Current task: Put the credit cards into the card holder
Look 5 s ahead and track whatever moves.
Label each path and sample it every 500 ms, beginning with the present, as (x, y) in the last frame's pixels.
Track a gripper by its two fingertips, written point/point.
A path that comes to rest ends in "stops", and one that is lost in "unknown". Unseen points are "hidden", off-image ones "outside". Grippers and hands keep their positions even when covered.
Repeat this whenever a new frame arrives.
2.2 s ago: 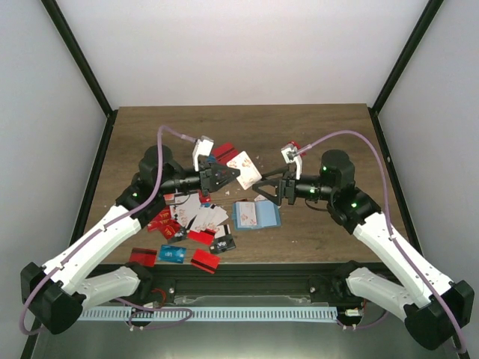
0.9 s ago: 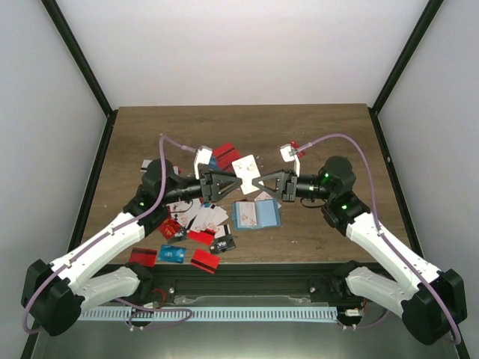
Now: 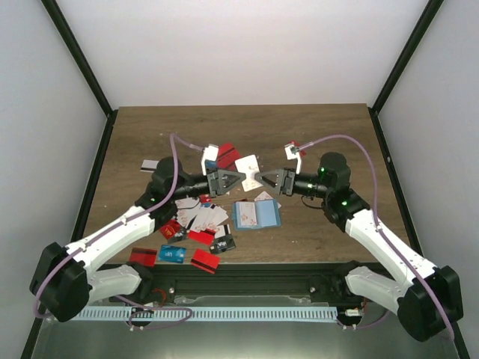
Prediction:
white floral credit card: (249, 173) (250, 202) (249, 217) (251, 217) (253, 217) (255, 215) (258, 213) (259, 213) stops
robot's left gripper: (246, 177)/(246, 177) (248, 204)/(248, 204) (246, 216)/(246, 216) (248, 218)/(248, 218) (250, 217)/(250, 217) (252, 215)/(252, 215) (255, 211)/(255, 211) (257, 213)/(257, 213) stops
robot's right gripper: (256, 175)/(261, 174) (274, 185)/(285, 190) (273, 196)/(284, 200) (274, 207)/(282, 211) (274, 213)/(281, 216) (273, 214)/(280, 217) (273, 216)/(279, 219) (273, 218)/(278, 221) (274, 220)/(277, 222) (275, 215)/(285, 218) (283, 214)/(286, 215)

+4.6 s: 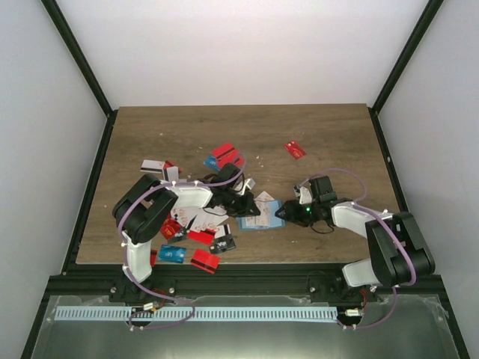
robot's left gripper: (259, 214)/(259, 214) (259, 214)/(259, 214) (261, 214)/(261, 214) (264, 216)/(264, 216) (260, 217)/(264, 215) (252, 217)/(262, 217) (232, 208)/(245, 210) (217, 209)/(230, 213) (221, 214)/(234, 219) (227, 213)/(242, 220) (237, 211)/(245, 215)

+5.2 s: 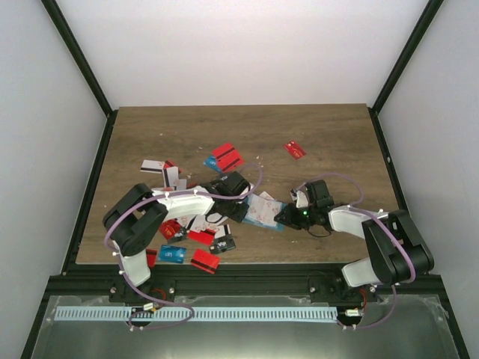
robot's right gripper: (274, 219)/(278, 220) (274, 215)/(278, 217) (273, 204)/(282, 207) (277, 204)/(291, 208) (277, 205)/(291, 210) (275, 207)/(288, 211) (274, 205)/(286, 209) stops

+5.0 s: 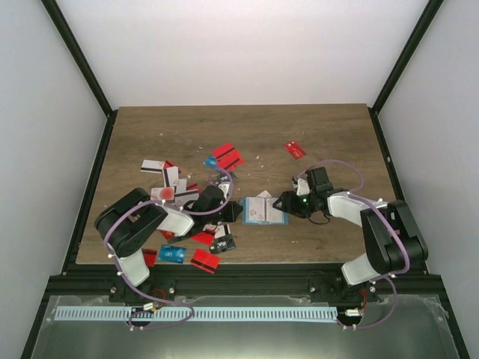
blue card holder: (265, 211) (265, 211) (265, 211) (265, 211) (262, 210) (256, 210) (255, 211) (254, 214) (250, 219) (248, 222) (250, 225)
robot's left gripper: (242, 208)/(242, 208) (243, 208)/(243, 208) (243, 208)/(243, 208) (243, 208)/(243, 208) (244, 209)/(244, 209) (244, 210)/(244, 210) (244, 212)/(244, 212) (243, 214)/(243, 214) (241, 217)/(241, 217) (236, 220)/(236, 220) (240, 225)/(240, 225)
robot's right gripper: (274, 205)/(285, 210) (282, 206)/(295, 211) (276, 214)/(287, 220) (275, 213)/(286, 219) (269, 208)/(279, 213) (254, 205)/(263, 209) (249, 204)/(258, 208) (242, 207)/(251, 210) (237, 213)/(245, 214) (236, 214)/(243, 215) (237, 220)/(243, 221)

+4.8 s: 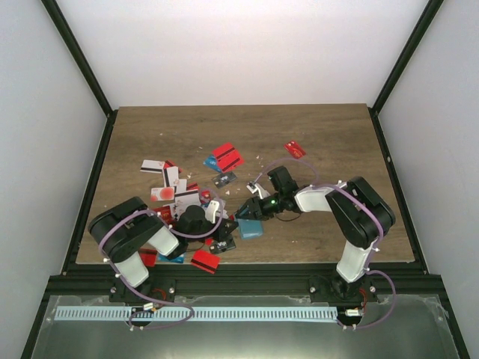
robot's left gripper: (238, 224)/(238, 224) (241, 226)/(242, 227) (241, 216)/(242, 216) (240, 206)/(241, 207) (233, 218)/(239, 220) (234, 228)/(239, 229) (239, 227)/(239, 227) (238, 225)/(238, 225) (240, 212)/(246, 215) (238, 209)/(243, 211) (240, 214)/(243, 215)
robot's right gripper: (236, 217)/(243, 218) (238, 226)/(244, 227) (239, 224)/(246, 225) (242, 216)/(251, 217) (244, 223)/(253, 223) (244, 223)/(253, 223) (244, 223)/(253, 223) (244, 223)/(253, 223) (244, 224)/(252, 223) stops

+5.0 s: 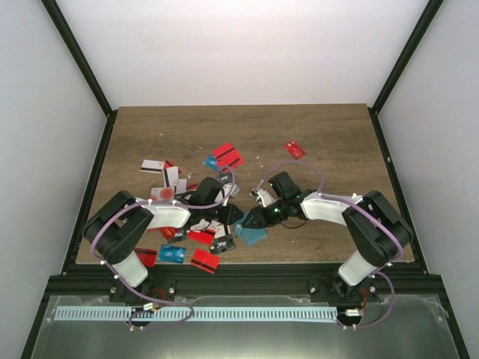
robot's right gripper: (243, 226)/(249, 225) (239, 226)/(245, 225) (239, 227)/(243, 226) (238, 227)/(241, 226) (239, 227)/(240, 226) (242, 224)/(242, 224) (246, 224)/(247, 224) (248, 223)/(248, 223) stops

